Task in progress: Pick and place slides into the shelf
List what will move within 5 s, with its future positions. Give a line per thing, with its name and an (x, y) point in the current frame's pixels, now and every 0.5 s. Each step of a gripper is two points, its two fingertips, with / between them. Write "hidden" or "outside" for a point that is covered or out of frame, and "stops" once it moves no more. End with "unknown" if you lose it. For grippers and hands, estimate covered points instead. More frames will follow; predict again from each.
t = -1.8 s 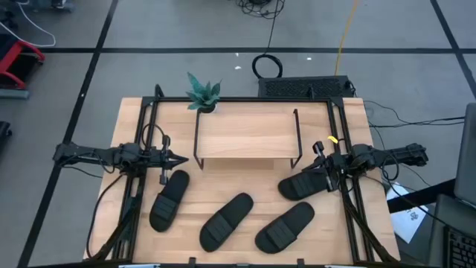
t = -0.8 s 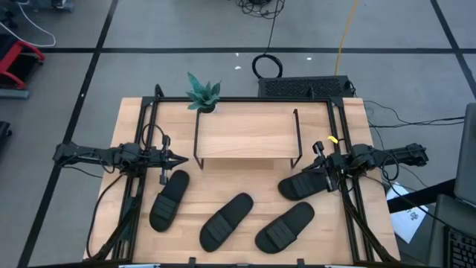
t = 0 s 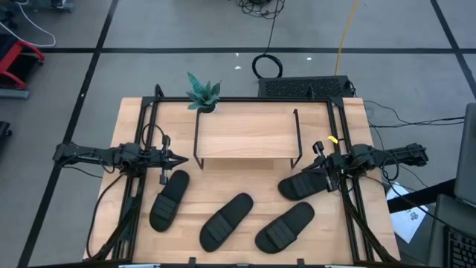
robot's right gripper: (303, 171)/(303, 171) (303, 171)/(303, 171) (303, 171)/(303, 171) (303, 171)/(303, 171) (303, 171)/(303, 171) (309, 154)/(309, 154) (317, 154)/(317, 153) (320, 173)/(320, 165) (311, 179)/(313, 172) (308, 186)/(309, 179) (307, 187)/(308, 180)

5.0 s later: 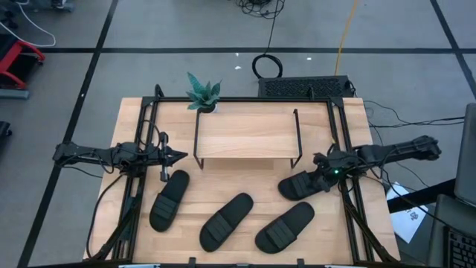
black slide sandal: (308, 184) (308, 184) (307, 184) (305, 184) (306, 186) (312, 182) (317, 174) (324, 146) (324, 117) (306, 96) (288, 102)
robot's right gripper: (307, 187)/(308, 180) (301, 189)/(304, 181) (301, 186)/(302, 183) (301, 190)/(301, 190) (304, 191)/(304, 191) (312, 188)/(312, 188) (317, 184)/(317, 184) (324, 154)/(324, 154) (318, 136)/(318, 135) (305, 101)/(305, 101) (288, 119)/(288, 118)

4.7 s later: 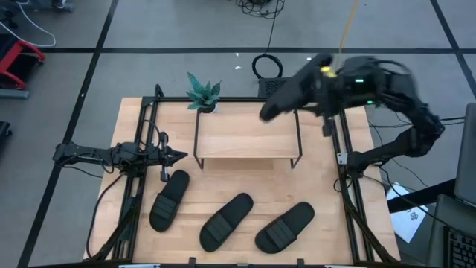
black slide sandal: (296, 88) (283, 111) (280, 136) (277, 144) (275, 139) (273, 137) (271, 134) (271, 134) (271, 134) (273, 129) (273, 129)
robot's right gripper: (292, 107)/(292, 106) (283, 125)/(283, 125) (281, 147)/(281, 147) (282, 154)/(282, 154) (277, 147)/(277, 147) (276, 143)/(275, 139) (273, 137)/(271, 131) (274, 140)/(271, 133) (275, 139)/(272, 125) (273, 130)/(272, 115) (278, 139)/(277, 131)

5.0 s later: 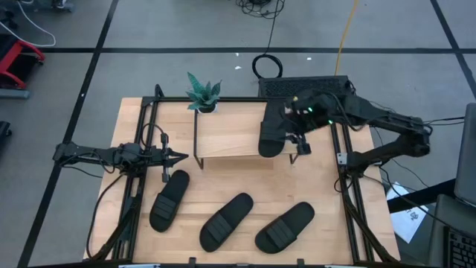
robot's left gripper: (189, 156)/(189, 156) (188, 153)/(188, 153) (185, 138)/(185, 138) (188, 136)/(188, 137) (193, 137)/(193, 137) (202, 139)/(202, 139) (206, 140)/(206, 140) stops
robot's right gripper: (278, 139)/(277, 131) (301, 123)/(301, 123) (306, 128)/(306, 128) (300, 134)/(300, 134) (297, 136)/(297, 136) (296, 142)/(296, 142) (300, 143)/(300, 143) stops

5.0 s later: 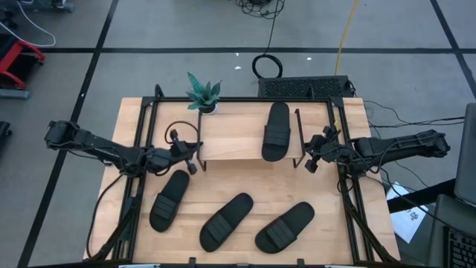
robot's left gripper: (204, 143)/(204, 143) (202, 142)/(202, 142) (201, 143)/(201, 143) (195, 143)/(195, 143) (186, 135)/(186, 135) (212, 131)/(212, 131) (252, 140)/(252, 140) (258, 147)/(258, 147) (258, 151)/(258, 151) (261, 149)/(261, 149) (265, 153)/(265, 153)
robot's right gripper: (301, 145)/(301, 145) (302, 142)/(302, 142) (304, 140)/(304, 140) (306, 138)/(306, 138) (310, 133)/(310, 133) (307, 129)/(307, 129) (300, 131)/(300, 131) (308, 125)/(308, 125) (304, 132)/(304, 132) stops

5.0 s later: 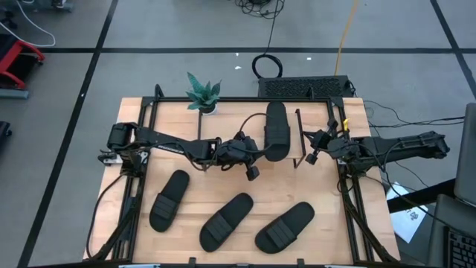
black slide sandal: (169, 201) (169, 201) (169, 201) (169, 201) (169, 201) (169, 201) (169, 201) (172, 203) (175, 205) (182, 197) (195, 175)
robot's left gripper: (265, 153)/(265, 153) (265, 162)/(265, 162) (228, 187)/(228, 187) (211, 179)/(211, 179) (191, 162)/(191, 162) (176, 178)/(176, 184) (171, 194)/(171, 208) (170, 202)/(168, 215) (173, 209)/(172, 212) (181, 211)/(181, 211) (190, 193)/(190, 193)
robot's right gripper: (303, 132)/(303, 132) (303, 132)/(303, 132) (300, 136)/(300, 136) (298, 135)/(298, 135) (298, 137)/(298, 137) (298, 138)/(298, 138) (296, 145)/(296, 145) stops

